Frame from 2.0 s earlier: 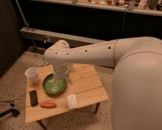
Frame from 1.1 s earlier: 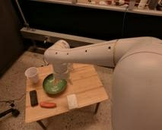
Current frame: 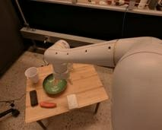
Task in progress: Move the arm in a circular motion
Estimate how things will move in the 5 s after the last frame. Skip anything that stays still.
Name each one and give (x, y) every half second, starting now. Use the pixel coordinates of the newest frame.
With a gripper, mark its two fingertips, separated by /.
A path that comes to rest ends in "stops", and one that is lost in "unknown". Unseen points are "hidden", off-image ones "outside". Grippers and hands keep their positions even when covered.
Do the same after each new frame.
robot's right gripper: (57, 85)/(72, 83) (57, 84)/(72, 82) (60, 83)/(75, 82) (65, 76)/(79, 75) (64, 63)/(78, 62) (52, 58)/(65, 55) (32, 63)/(45, 56) (30, 73)/(41, 63) (46, 88)/(55, 77) (57, 86)/(68, 76) (66, 78)/(79, 74)

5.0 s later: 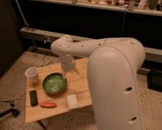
robot's right gripper: (66, 78)/(79, 74) (69, 65)/(83, 63) (56, 59)/(69, 56) (34, 71)/(47, 63) (35, 87)/(45, 75) (56, 94)/(66, 83) (71, 81)/(83, 73) (64, 60)/(76, 55) (42, 59)/(54, 52) (28, 79)/(40, 68) (45, 98)/(53, 85)

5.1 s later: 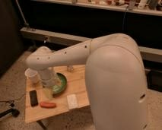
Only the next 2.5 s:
robot's right gripper: (53, 100)/(61, 87) (69, 86)/(79, 76) (59, 65)/(70, 58) (31, 68)/(42, 58) (29, 87)/(37, 74) (53, 98)/(59, 85)

